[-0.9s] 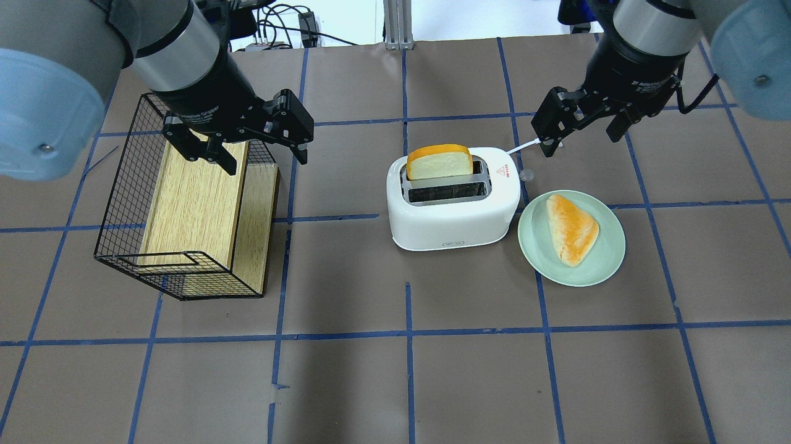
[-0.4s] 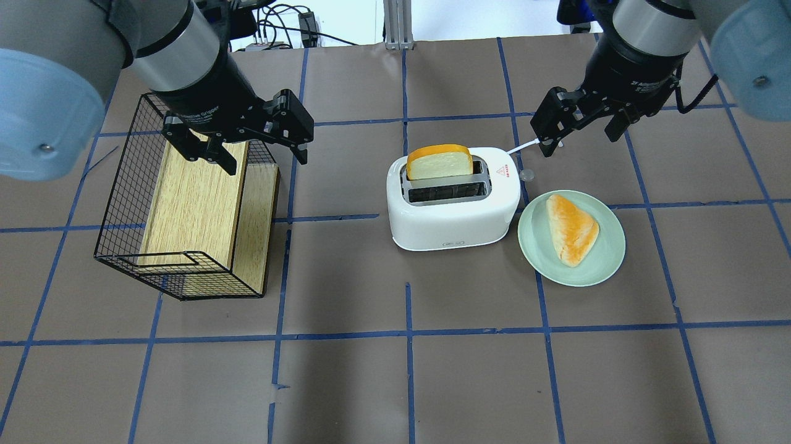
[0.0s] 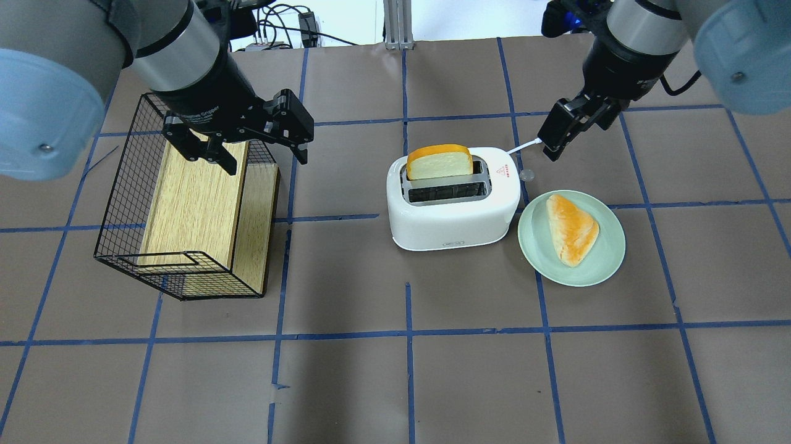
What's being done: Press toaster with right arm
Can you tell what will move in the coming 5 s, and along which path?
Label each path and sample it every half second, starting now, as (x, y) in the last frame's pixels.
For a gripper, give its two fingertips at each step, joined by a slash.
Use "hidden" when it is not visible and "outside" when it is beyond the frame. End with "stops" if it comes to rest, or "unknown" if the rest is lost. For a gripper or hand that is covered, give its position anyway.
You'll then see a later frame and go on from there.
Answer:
robot's right gripper: (550, 154)/(598, 127) (555, 144)/(571, 105) (549, 147)/(550, 137) (540, 174)/(541, 169) (535, 186)/(535, 182) (529, 187)/(529, 182) (527, 187)/(527, 183) (523, 189)/(523, 185) (522, 190)/(521, 185) (528, 169)/(529, 161) (542, 167)/(558, 146)

